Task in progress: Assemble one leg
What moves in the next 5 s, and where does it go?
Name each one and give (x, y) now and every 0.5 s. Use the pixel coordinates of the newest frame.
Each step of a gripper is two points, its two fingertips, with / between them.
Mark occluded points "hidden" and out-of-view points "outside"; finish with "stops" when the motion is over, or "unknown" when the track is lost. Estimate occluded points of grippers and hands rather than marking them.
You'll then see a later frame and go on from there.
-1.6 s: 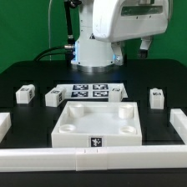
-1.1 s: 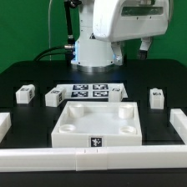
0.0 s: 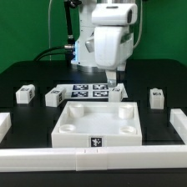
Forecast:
white square tabletop: (98, 124) (98, 124) (98, 124) (98, 124) (98, 124) (98, 124) (102, 125) (121, 128) (132, 129) (138, 130) (138, 130)
gripper: (114, 88)/(119, 81) (113, 90)/(117, 82) (107, 105)/(107, 95) (104, 117)/(105, 104) (105, 112)/(105, 107) (105, 110)/(105, 109) (106, 111)/(106, 110) (127, 113)/(126, 112) (136, 114)/(136, 113) (138, 119)/(135, 109) (138, 121)/(134, 108)

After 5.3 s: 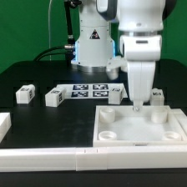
gripper: (138, 113)/(136, 101) (134, 90)/(136, 82) (128, 90)/(143, 83) (133, 90)/(159, 86) (140, 88)/(168, 87) (138, 87)/(165, 86) (138, 86)/(164, 86) (143, 88)/(169, 88) (144, 95)/(169, 95) (149, 96)/(165, 96) (151, 96)/(162, 96)

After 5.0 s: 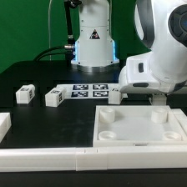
white table leg with tags: (158, 98) (158, 86) (159, 79) (162, 78) (162, 74) (165, 81) (167, 87) (169, 91) (175, 103) (177, 103) (177, 96)
gripper: (151, 96)/(162, 96) (151, 82)/(162, 82) (153, 76)/(165, 76) (151, 77)/(164, 76) (157, 74)/(170, 72) (157, 81)/(170, 80) (157, 89)/(171, 87) (159, 93)/(173, 91) (167, 107)/(182, 105) (164, 110)/(180, 108) (166, 98)/(182, 96)

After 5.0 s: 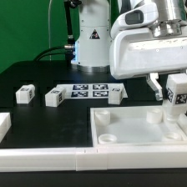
white square tabletop: (136, 131) (136, 131) (136, 131) (136, 130) (134, 129) (131, 128) (130, 129) stops
white table leg with tags: (177, 96) (176, 104) (174, 108) (173, 110) (171, 113) (166, 115) stops
gripper: (166, 98)/(182, 96) (164, 105)/(180, 103) (162, 111)/(178, 109) (161, 111)/(177, 110) (159, 115)/(175, 113) (153, 120)/(169, 118) (150, 120)/(174, 118) (145, 121)/(179, 117) (147, 106)/(182, 101) (150, 112)/(185, 105) (148, 114)/(184, 106)

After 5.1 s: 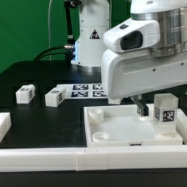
white square tabletop: (129, 129) (129, 129) (134, 129) (138, 129) (141, 129) stops
white table leg with tags: (166, 116) (164, 116) (168, 116) (173, 117) (176, 117) (176, 117) (176, 117) (176, 117) (176, 117) (176, 118) (177, 120)
gripper: (147, 115)/(181, 107) (156, 113)/(172, 109) (159, 113)/(176, 111) (164, 111)/(180, 114) (170, 109)/(185, 115) (163, 108)/outside (160, 115)/outside (165, 115)/outside (169, 115)/(185, 112) (167, 113)/(184, 115) (168, 113)/(179, 118)

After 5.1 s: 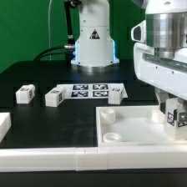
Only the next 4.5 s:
gripper: (168, 113)/(178, 119) (165, 112)/(185, 121) (156, 116)/outside (160, 119)/outside (164, 120)/outside (168, 119)/(184, 117) (169, 118)/(185, 120) (176, 117)/outside (169, 115)/outside (162, 118)/outside

